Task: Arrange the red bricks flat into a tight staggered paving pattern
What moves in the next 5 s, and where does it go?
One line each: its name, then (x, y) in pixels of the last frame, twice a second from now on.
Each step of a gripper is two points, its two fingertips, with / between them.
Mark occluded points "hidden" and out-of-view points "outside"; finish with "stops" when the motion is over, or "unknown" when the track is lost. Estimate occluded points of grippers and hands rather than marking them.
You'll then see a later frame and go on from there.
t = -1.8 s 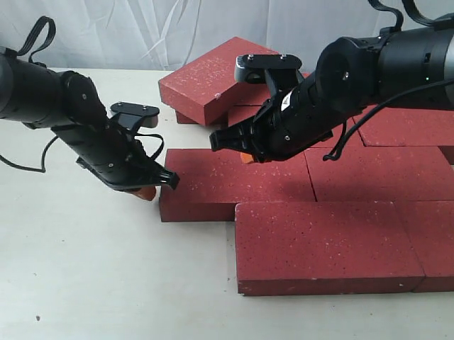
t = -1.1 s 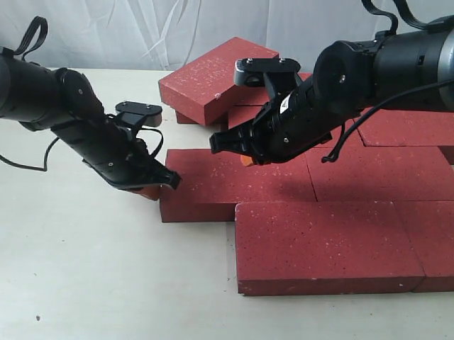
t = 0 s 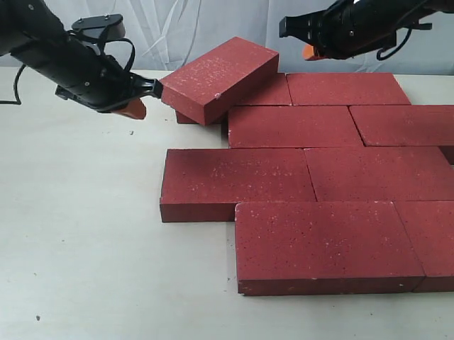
speckled red brick: (219, 79) (219, 79) (219, 79) (219, 79) (218, 79) (216, 79) (207, 79) (207, 84) (207, 85) (183, 79) (159, 72)
robot's left gripper: (145, 115)/(145, 115) (133, 94)/(134, 94) (133, 86)/(133, 86) (143, 105)/(143, 105) (164, 110)/(164, 110) (168, 106)/(168, 106) (154, 107)/(154, 107) (100, 94)/(101, 94) (101, 89)/(101, 89) (136, 100)/(136, 100) (132, 96)/(133, 96)
robot's right gripper: (307, 56)/(307, 56) (293, 43)/(293, 43) (317, 31)/(317, 31) (303, 25)/(303, 25) (290, 37)/(290, 37) (276, 59)/(276, 59) (269, 55)/(269, 55) (240, 42)/(240, 42) (278, 45)/(278, 45) (280, 73)/(280, 73) (250, 64)/(250, 64)

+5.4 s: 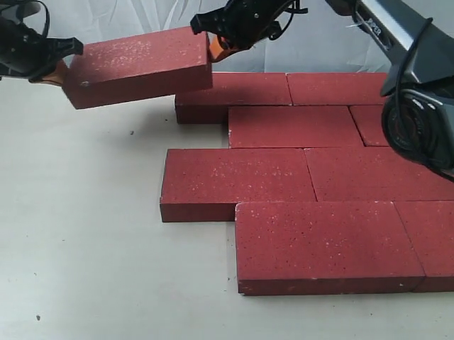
speckled red brick: (139, 67) (116, 96) (104, 120) (104, 126) (103, 127) (105, 132) (109, 135) (124, 135) (149, 135) (160, 135) (162, 135)
robot's left gripper: (79, 83)/(80, 83) (52, 125)/(52, 125) (43, 125)/(43, 125) (47, 134)/(48, 133) (42, 129)/(42, 129) (43, 132)/(44, 132) (36, 137)/(36, 137) (65, 147)/(65, 147) (84, 142)/(85, 142) (104, 142)/(104, 142) (78, 138)/(78, 138)
robot's right gripper: (204, 59)/(204, 59) (168, 83)/(168, 83) (167, 125)/(167, 125) (171, 132)/(171, 132) (166, 141)/(166, 141) (173, 118)/(173, 118) (183, 115)/(183, 115) (182, 114)/(182, 114) (180, 110)/(180, 110) (177, 109)/(177, 109) (176, 110)/(176, 110)

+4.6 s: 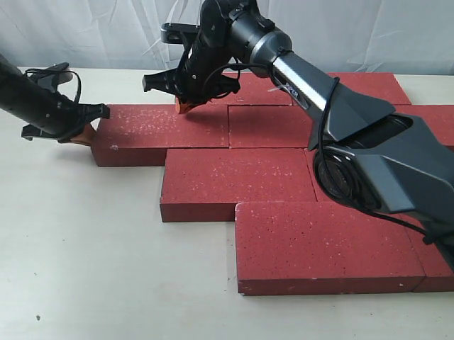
robot's left gripper: (101, 142)/(101, 142) (75, 129)/(75, 129) (42, 110)/(42, 110) (33, 114)/(33, 114) (77, 121)/(77, 121) (101, 105)/(101, 105) (160, 94)/(160, 94) (203, 98)/(204, 98) (220, 108)/(220, 108) (223, 113)/(223, 113) (223, 113)/(223, 113)
robot's right gripper: (177, 110)/(177, 110) (175, 108)/(175, 108) (150, 102)/(150, 102) (148, 90)/(148, 90) (167, 94)/(167, 94) (242, 92)/(242, 92) (258, 91)/(258, 91) (268, 97)/(268, 97) (275, 95)/(275, 95) stops

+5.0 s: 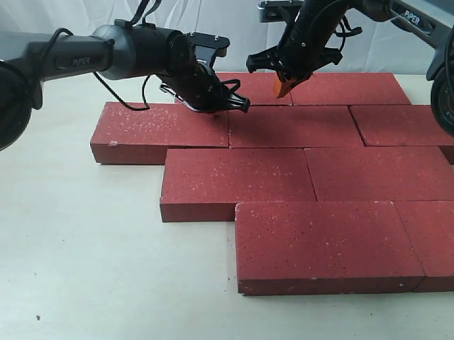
robot's left gripper: (223, 113)/(223, 113) (223, 111)/(223, 111) (167, 91)/(167, 91) (71, 114)/(72, 114) (88, 133)/(88, 133) (103, 133)/(103, 133) (93, 132)/(94, 132) (81, 101)/(81, 101) (68, 87)/(69, 87) (38, 102)/(38, 102) (28, 85)/(28, 86)
robot's right gripper: (275, 95)/(275, 95) (272, 95)/(272, 95) (271, 94)/(271, 94) (270, 94)/(270, 94) (270, 94)/(270, 94) (270, 94)/(270, 94) (270, 94)/(270, 94) (265, 85)/(265, 85) (281, 101)/(281, 101) (344, 115)/(344, 115) (429, 100)/(429, 100)

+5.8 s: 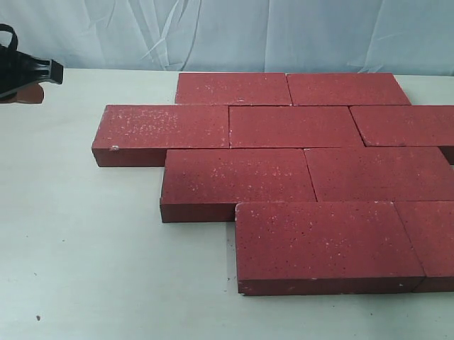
robot's left gripper: (38, 95)/(38, 95) (38, 99)/(38, 99) (38, 95)/(38, 95) (38, 94)/(38, 94) (38, 94)/(38, 94) (38, 94)/(38, 94) (38, 94)/(38, 94) (37, 94)/(38, 94) (20, 81)/(20, 81) outside outside

